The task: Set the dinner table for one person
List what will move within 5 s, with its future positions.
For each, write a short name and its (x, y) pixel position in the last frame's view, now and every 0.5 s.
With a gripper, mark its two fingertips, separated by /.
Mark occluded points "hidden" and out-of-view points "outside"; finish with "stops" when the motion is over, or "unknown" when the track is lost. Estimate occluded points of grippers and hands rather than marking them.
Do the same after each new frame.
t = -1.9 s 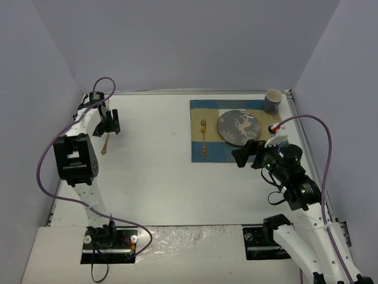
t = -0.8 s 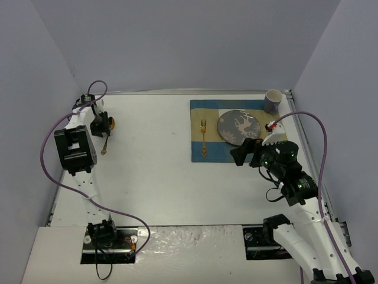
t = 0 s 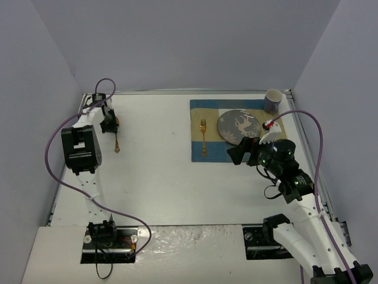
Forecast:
gold spoon: (116, 134) (145, 141) (173, 146) (181, 143) (183, 143) (184, 143) (186, 143) (200, 137) (232, 130) (262, 130) (272, 131)
robot's left gripper: (118, 132)/(118, 132) (160, 145)/(160, 145) (178, 148)/(178, 148) (181, 142)/(181, 142) (183, 141)/(183, 141) (184, 140)/(184, 140) (183, 142)/(185, 142) (176, 139)/(191, 134) (150, 129)/(170, 130) (130, 142)/(151, 147) (120, 142)/(143, 147)
robot's right gripper: (228, 151)/(245, 149) (211, 156)/(227, 153) (190, 164)/(204, 161) (188, 161)/(197, 160) (185, 161)/(191, 160) (186, 160)/(187, 160) (190, 162)/(190, 162) (205, 153)/(205, 153) (236, 146)/(236, 146) (263, 143)/(263, 143) (278, 142)/(278, 142)

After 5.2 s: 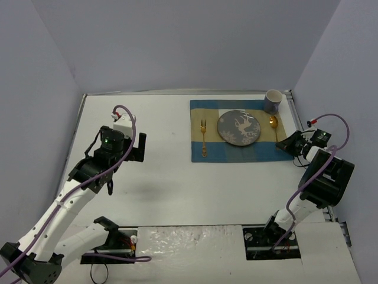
robot's right gripper: (276, 144)/(276, 144) (275, 146)/(275, 146) (275, 145)/(279, 148) (274, 134)/(287, 139) (266, 139)/(276, 142) (261, 143)/(270, 145) (264, 143)/(273, 145) (265, 144)/(274, 146) (266, 143)/(275, 145) (280, 111)/(292, 114) (288, 102)/(308, 105)

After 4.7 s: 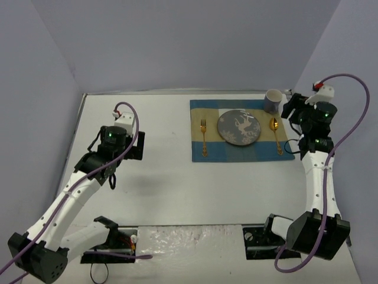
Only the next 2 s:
robot's left gripper: (116, 144)/(139, 148) (109, 144)/(133, 146) (89, 154)/(115, 153) (88, 158)/(113, 156) (85, 158)/(111, 155)
robot's right gripper: (285, 105)/(299, 108) (282, 109)/(306, 111) (286, 143)/(314, 146) (289, 153)/(317, 159) (288, 154)/(316, 159)

